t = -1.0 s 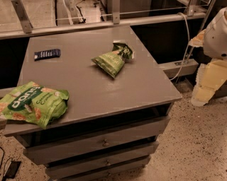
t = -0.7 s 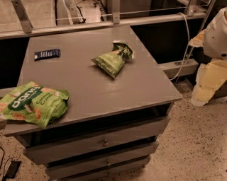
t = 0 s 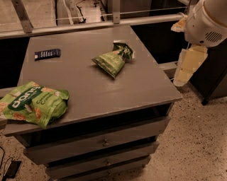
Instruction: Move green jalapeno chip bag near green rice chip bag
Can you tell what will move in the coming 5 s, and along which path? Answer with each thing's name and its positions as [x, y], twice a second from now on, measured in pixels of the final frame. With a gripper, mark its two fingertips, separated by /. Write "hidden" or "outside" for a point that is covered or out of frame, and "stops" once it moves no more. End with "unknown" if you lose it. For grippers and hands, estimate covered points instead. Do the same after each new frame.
green jalapeno chip bag: [114, 59] [114, 59] [114, 59] [114, 59] [114, 59] [114, 60] [112, 61] [112, 61] [112, 61] [111, 56] [104, 55]
robot gripper with yellow fingers: [172, 29]/[177, 84] [158, 23]/[162, 76] [150, 22]/[152, 73] [140, 27]/[143, 73] [129, 35]/[133, 73] [121, 45]/[126, 72] [116, 56]/[120, 67] [117, 57]/[119, 65] [117, 57]/[119, 65] [118, 51]/[119, 59] [111, 49]/[113, 57]

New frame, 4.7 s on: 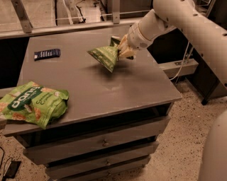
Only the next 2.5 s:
green jalapeno chip bag: [111, 54] [100, 55] [90, 57] [81, 60] [77, 68] [73, 75]
robot gripper with yellow fingers: [118, 49]/[120, 57] [108, 50]/[110, 57] [98, 50]/[101, 58] [88, 51]/[93, 61] [80, 53]/[88, 68] [72, 54]/[84, 74]

